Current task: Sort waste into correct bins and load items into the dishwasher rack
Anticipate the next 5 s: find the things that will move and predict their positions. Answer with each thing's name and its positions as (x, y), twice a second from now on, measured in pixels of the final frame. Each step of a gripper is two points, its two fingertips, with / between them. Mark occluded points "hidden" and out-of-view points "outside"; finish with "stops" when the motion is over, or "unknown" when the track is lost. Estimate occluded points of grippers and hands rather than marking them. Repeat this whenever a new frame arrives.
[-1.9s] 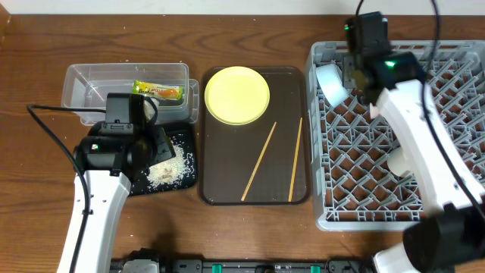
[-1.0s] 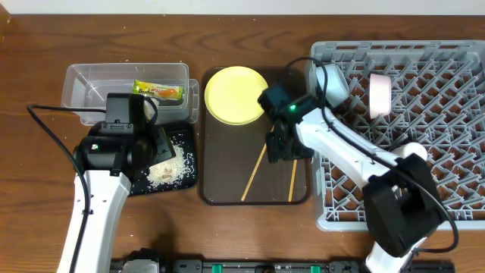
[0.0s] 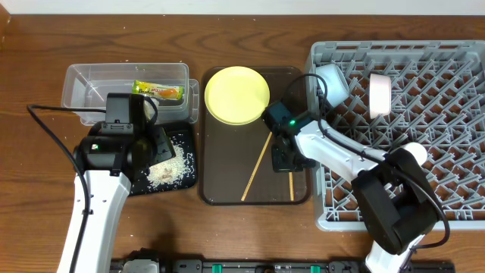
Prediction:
wooden chopstick: (290, 159) (307, 129) (319, 144) (325, 153) stops
wooden chopstick: (258, 162) (258, 162) (258, 162) (258, 162) (258, 162) (261, 160) (281, 151) (331, 142) (333, 145) stops
robot's right gripper: (290, 166)/(290, 166) (311, 135)/(311, 135) (324, 150)/(334, 149) (283, 123)/(304, 119) (247, 158)/(267, 154) (260, 160)/(261, 160) (277, 138)/(277, 138) (337, 136)/(337, 136) (331, 139)/(335, 139) (311, 111)/(328, 109) (326, 111)/(338, 111)

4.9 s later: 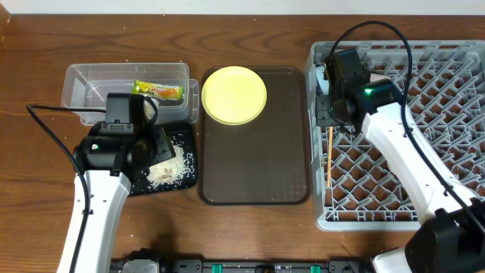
wooden chopstick: (330, 146) (330, 146) (329, 146) (333, 150) (337, 160) (335, 165) (330, 164) (329, 156) (327, 152) stops
robot's right gripper: (325, 112)/(339, 112) (324, 111)/(334, 111) (329, 115)/(330, 115) (334, 119)/(334, 119) (338, 128)/(338, 128) (333, 135)/(333, 135) (325, 127)/(327, 127) (318, 117)/(335, 117) (271, 82)/(292, 77) (250, 100)/(268, 95) (260, 107)/(268, 105)

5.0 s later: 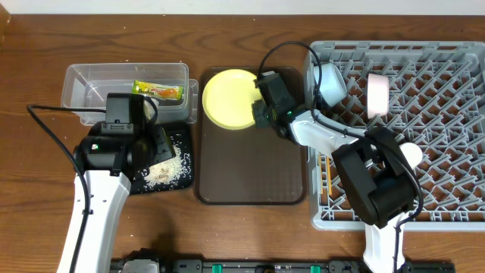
yellow plate: (234, 99) (234, 115) (238, 120) (269, 110) (350, 105) (370, 132) (356, 137) (356, 133) stops
robot's left gripper: (146, 153)/(167, 145) (146, 153)/(167, 145) (146, 153)/(167, 145) (146, 153)/(167, 145) (146, 150)/(168, 142) (146, 150)/(168, 142) (146, 150)/(168, 142) (145, 147)/(176, 138) (144, 177)/(178, 171) (126, 190)/(165, 185) (126, 195)/(166, 190)
robot's right gripper: (260, 107)/(268, 105) (265, 110)/(265, 110) (269, 106)/(269, 106) (306, 96)/(306, 96) (393, 94)/(393, 94) (409, 112)/(409, 112) (368, 117)/(373, 115) (342, 102)/(382, 99) (365, 127)/(407, 132) (366, 153)/(409, 155) (362, 170)/(405, 172)

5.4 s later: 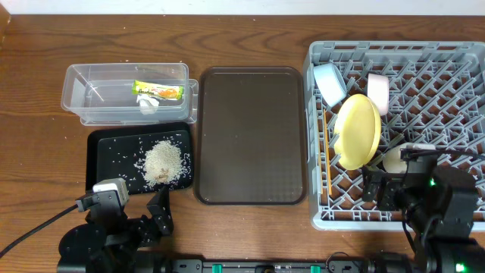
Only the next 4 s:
robot's left gripper: (126, 195)/(166, 190) (126, 195)/(166, 190) (126, 196)/(166, 190) (126, 196)/(166, 190) (126, 196)/(166, 190) (121, 190)/(161, 182) (128, 162)/(163, 154) (131, 159)/(166, 153) (131, 159)/(166, 153)
robot's right gripper: (364, 165)/(408, 166) (355, 156)/(401, 149) (345, 159)/(387, 151) stops

